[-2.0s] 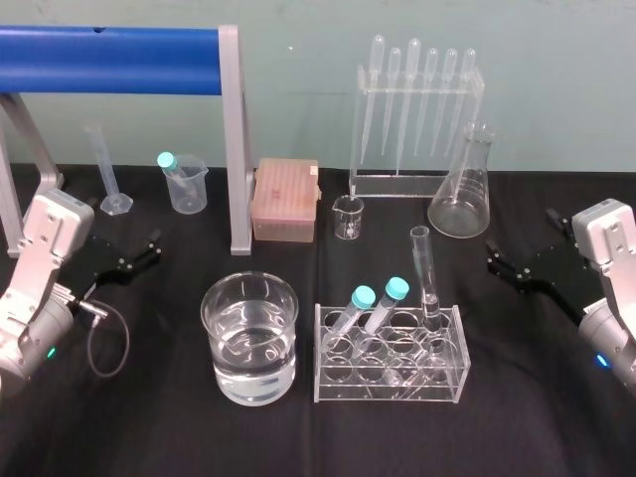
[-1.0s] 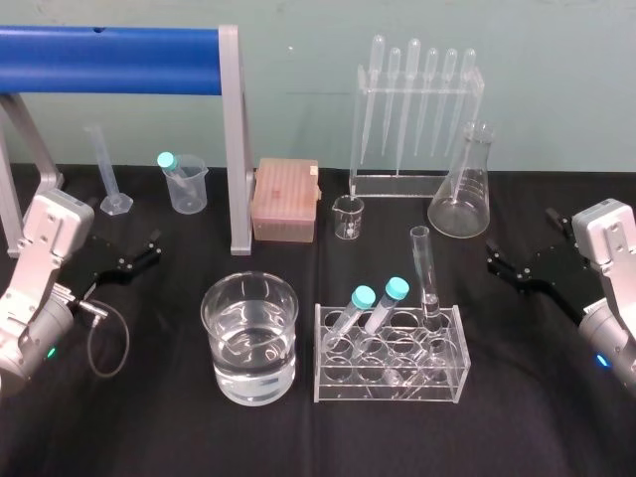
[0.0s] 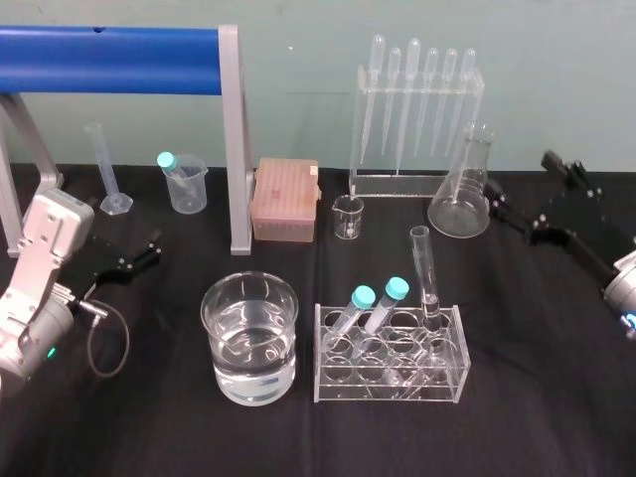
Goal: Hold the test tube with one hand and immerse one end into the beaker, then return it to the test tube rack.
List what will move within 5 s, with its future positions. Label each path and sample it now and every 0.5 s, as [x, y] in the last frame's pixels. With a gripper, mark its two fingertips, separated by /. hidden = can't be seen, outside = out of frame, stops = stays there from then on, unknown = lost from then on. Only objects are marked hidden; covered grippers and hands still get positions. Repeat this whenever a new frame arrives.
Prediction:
clear glass test tube: [428, 291] [428, 291] [428, 291] [428, 291] [428, 291] [428, 291] [428, 291] [428, 291] [430, 292] [433, 291] [437, 281]
robot's right gripper: [486, 177]/[540, 151] [442, 183]/[487, 141] [409, 243]/[445, 201] [397, 259]/[431, 220] [389, 265]/[423, 226] [387, 262]/[421, 224] [388, 265]/[422, 228] [388, 265]/[422, 227] [392, 258]/[416, 232] [403, 250]/[411, 241] [403, 250]/[411, 241]

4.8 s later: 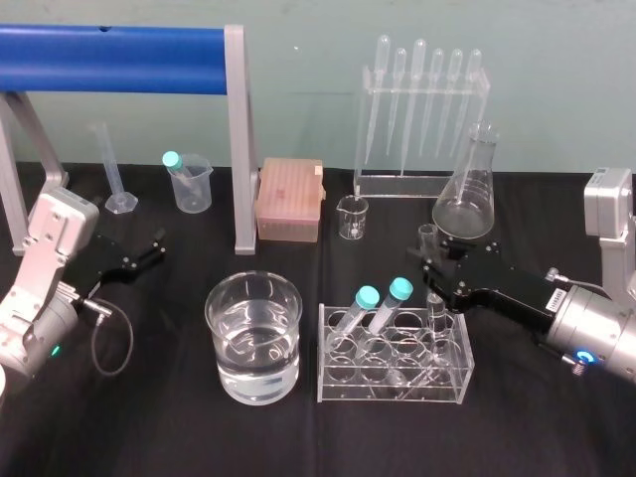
clear glass test tube: [434, 289] [440, 268] [446, 238] [438, 205] [429, 186] [429, 186] [429, 186] [429, 186] [390, 179] [306, 187] [259, 221]
robot's right gripper: [403, 250]/[411, 241] [406, 242]/[414, 234] [425, 185]/[433, 176] [414, 138]/[422, 129] [412, 137]/[421, 128] [413, 136]/[422, 128] [413, 136]/[422, 128] [413, 136]/[422, 128] [376, 125]/[384, 114] [270, 138]/[274, 123] [211, 189]/[214, 174]

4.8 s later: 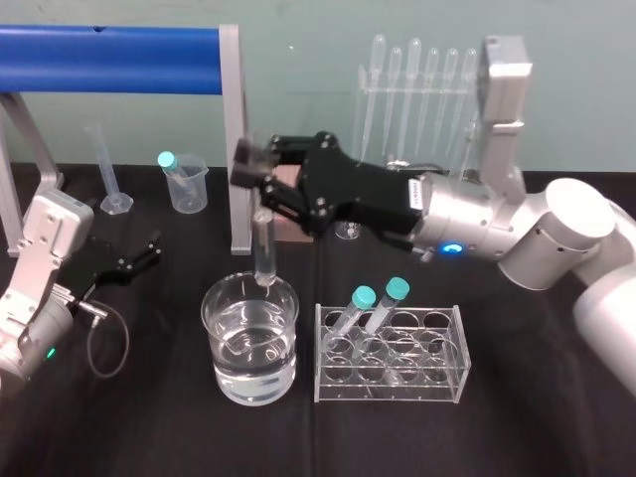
clear glass test tube: [262, 211] [253, 237] [244, 263] [241, 278] [245, 283] stops
robot's right gripper: [228, 171]/[230, 156] [202, 210]/[205, 196] [202, 234]/[205, 221] [203, 248]/[206, 236] [205, 257]/[208, 245] stops

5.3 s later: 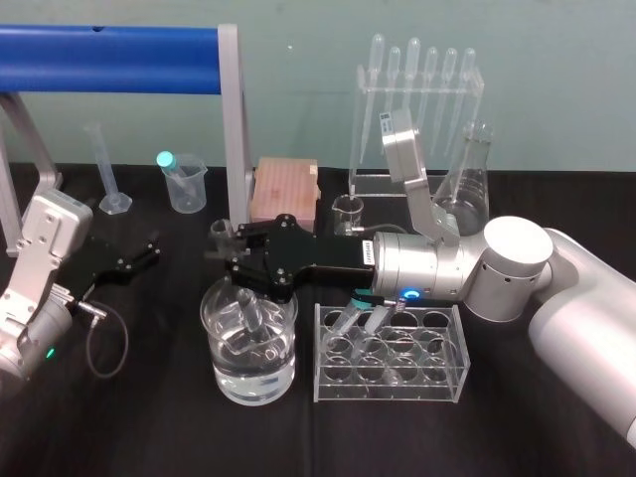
clear glass test tube: [242, 284] [242, 284] [242, 284] [242, 284] [242, 284] [242, 284] [243, 284] [240, 273] [241, 221] [298, 155] [403, 167]
robot's right gripper: [205, 256]/[208, 244] [205, 256]/[208, 244] [205, 256]/[208, 244] [205, 256]/[208, 244] [205, 256]/[208, 244] [205, 256]/[208, 244] [205, 256]/[208, 244] [202, 246]/[204, 233] [200, 183]/[202, 167] [274, 94]/[280, 76] [403, 116]/[412, 102]

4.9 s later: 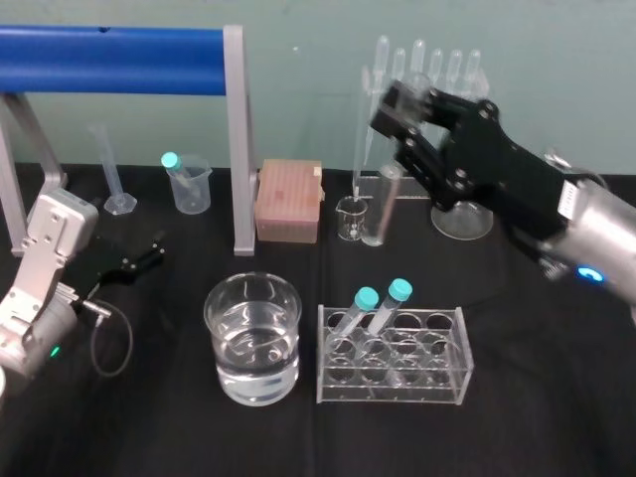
clear glass test tube: [396, 160] [435, 194] [465, 225] [453, 239] [440, 250] [437, 268] [437, 281] [438, 283] [436, 286] stops
robot's right gripper: [379, 108]/[387, 94] [469, 145]/[480, 133] [439, 179]/[447, 168] [430, 191]/[438, 181] [418, 205]/[425, 195] [411, 226]/[418, 216] [415, 242]/[422, 233] [413, 243]/[421, 234] [408, 246]/[422, 228] [401, 255]/[429, 220] [408, 229]/[443, 188]

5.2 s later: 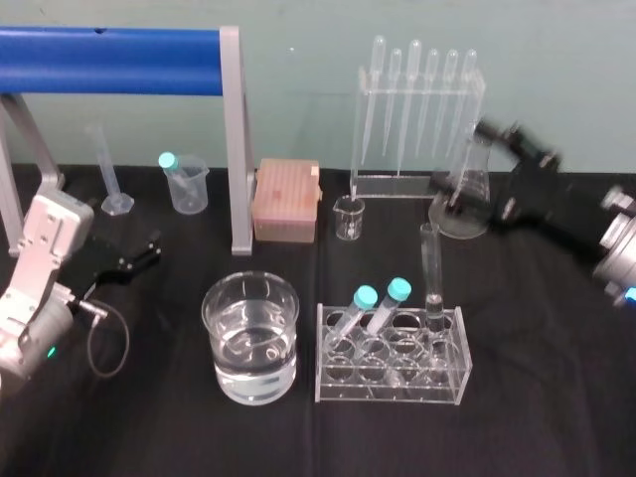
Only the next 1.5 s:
robot's right gripper: [436, 164]/[481, 117] [496, 172]/[552, 142] [465, 250]/[509, 232] [467, 246]/[512, 228]

